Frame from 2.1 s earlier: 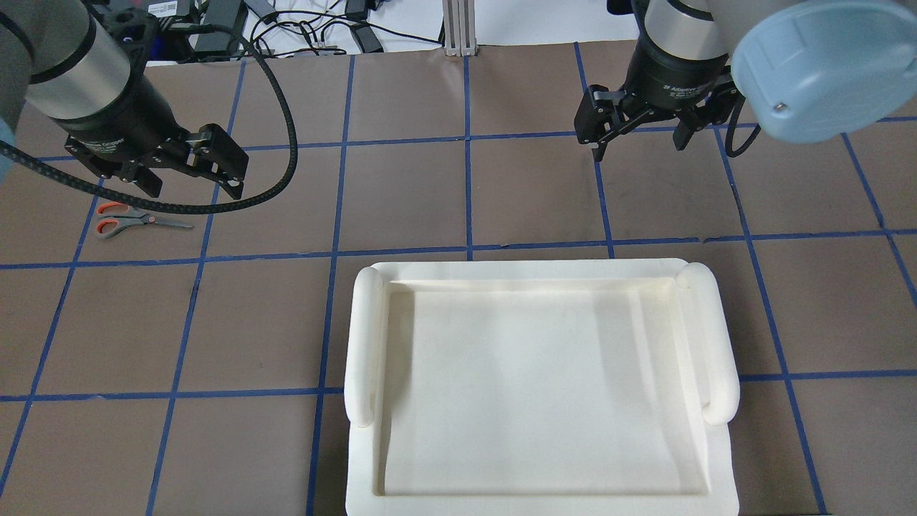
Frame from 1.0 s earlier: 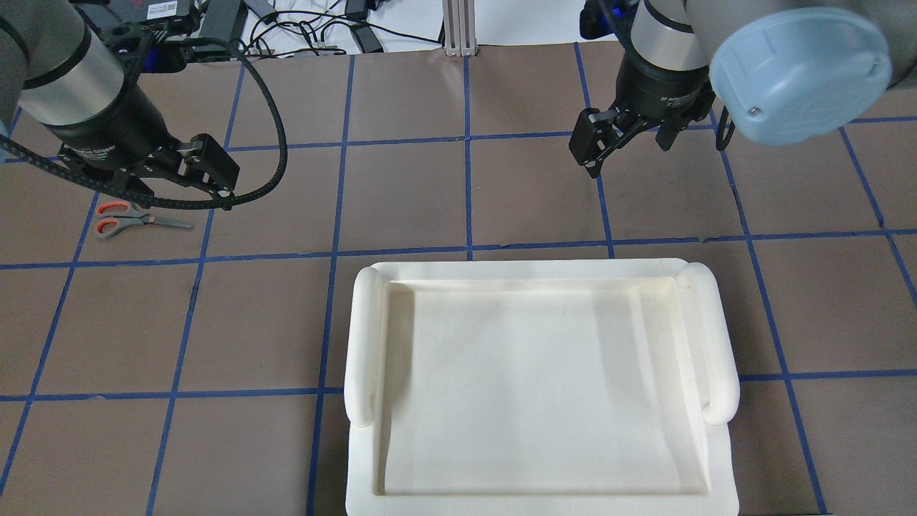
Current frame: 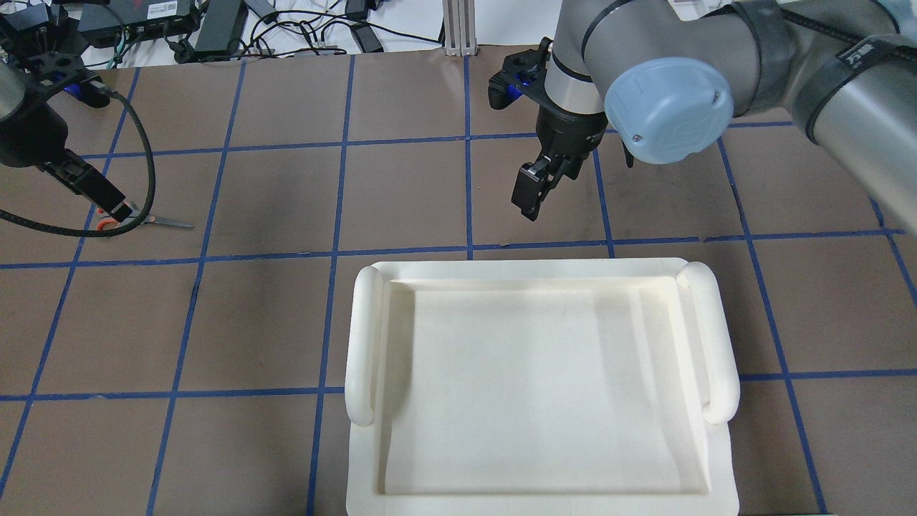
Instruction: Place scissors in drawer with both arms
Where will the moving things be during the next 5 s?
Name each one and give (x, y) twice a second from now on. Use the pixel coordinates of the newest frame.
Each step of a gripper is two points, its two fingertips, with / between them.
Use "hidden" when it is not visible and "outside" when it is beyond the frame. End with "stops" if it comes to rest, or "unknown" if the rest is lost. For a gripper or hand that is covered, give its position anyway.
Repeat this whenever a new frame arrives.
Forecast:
robot's left gripper: (81, 190)/(119, 220) (83, 191)/(107, 226) (98, 188)/(108, 229) (124, 186)/(121, 229) (145, 193)/(135, 234) (151, 194)/(138, 234) (153, 199)/(139, 237) (153, 204)/(140, 238) (144, 212)/(138, 228) (143, 210)/(137, 225) (145, 205)/(139, 219)
robot's right gripper: (528, 219)/(562, 180) (515, 238)/(542, 199) (528, 241)/(546, 198) (527, 255)/(539, 212) (507, 280)/(514, 236) (507, 284)/(511, 242) (511, 279)/(515, 238) (518, 285)/(521, 244) (517, 284)/(520, 244) (514, 287)/(517, 246) (514, 292)/(517, 251)

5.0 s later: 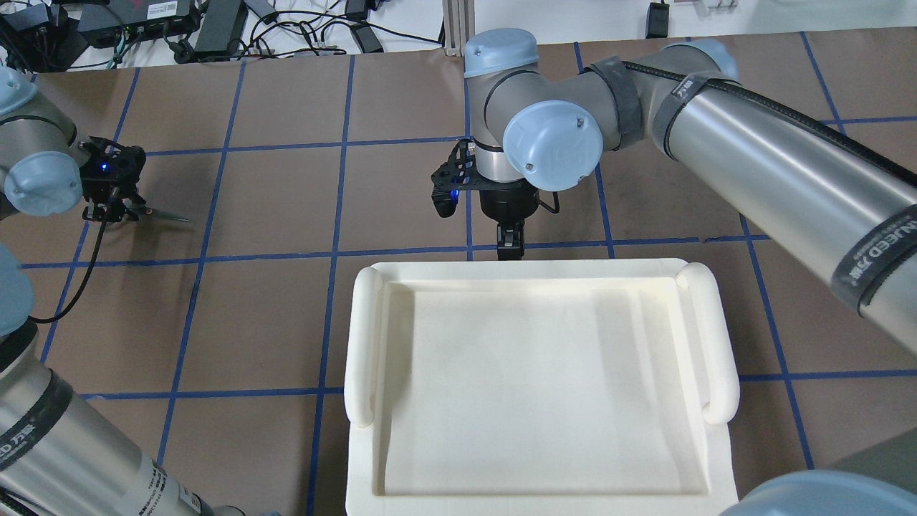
orange-handled scissors: (136, 211) (141, 201) (145, 197) (141, 192) (132, 183) stops
wooden drawer with white handle: hidden hidden hidden hidden (512, 310) (512, 298) (512, 281) (512, 266) (513, 255) (512, 243) (511, 239)
robot's left gripper: (145, 205)/(139, 219) (153, 195)/(147, 209) (153, 193)/(147, 207) (146, 184)/(139, 199) (136, 178)/(129, 194) stops
robot's right gripper: (514, 292)/(517, 251) (511, 294)/(513, 252) (507, 283)/(508, 241) (504, 274)/(504, 231) (505, 263)/(504, 220) (505, 251)/(505, 209) (505, 233)/(506, 192) (506, 216)/(507, 176) (508, 204)/(510, 164) (505, 194)/(507, 155) (501, 190)/(503, 150)

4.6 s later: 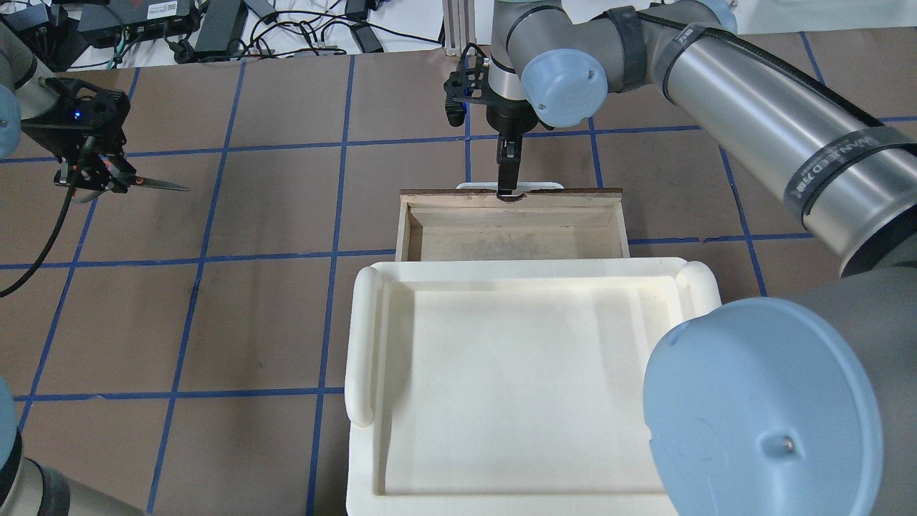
orange-handled scissors: (129, 181) (129, 181) (130, 181) (132, 181) (142, 177) (177, 168) (239, 163) (320, 169) (388, 191) (431, 212) (450, 227)
robot's left gripper: (133, 176)/(127, 192) (134, 176)/(127, 192) (135, 176)/(128, 193) (136, 176)/(129, 193) (146, 172)/(139, 188) (186, 162)/(180, 179) (258, 152)/(253, 170) (320, 160)/(316, 179) (395, 182)/(390, 201) (445, 209)/(440, 228) (470, 222)/(464, 241)
robot's right gripper: (505, 194)/(507, 154) (499, 189)/(502, 150) (497, 188)/(500, 148) (498, 180)/(500, 140) (499, 167)/(505, 126) (508, 146)/(524, 100) (520, 143)/(557, 99) (589, 149)/(645, 117) (605, 151)/(675, 133) (608, 158)/(682, 147) (622, 157)/(701, 149)

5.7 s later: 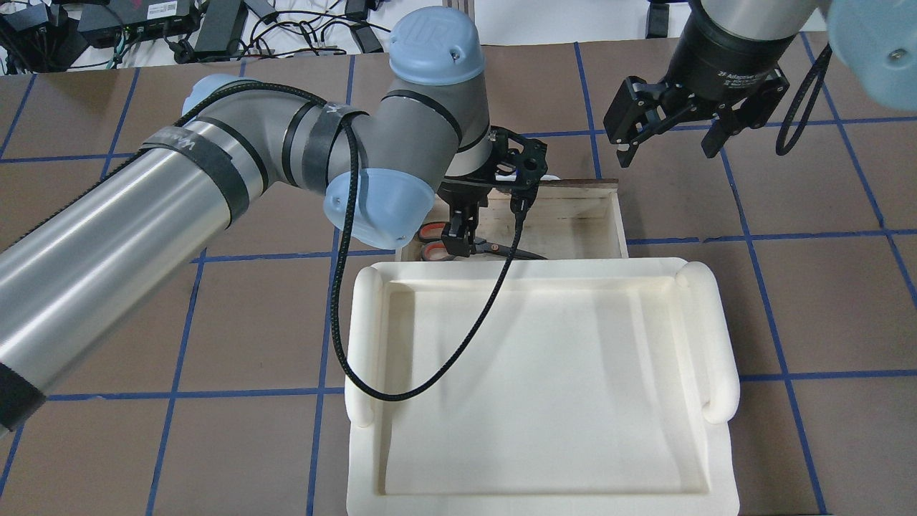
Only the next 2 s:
robot's left gripper: (481, 208)/(471, 249) (452, 165)/(449, 214) (353, 115)/(387, 157) (209, 121)/(274, 139) (162, 157)/(234, 158)

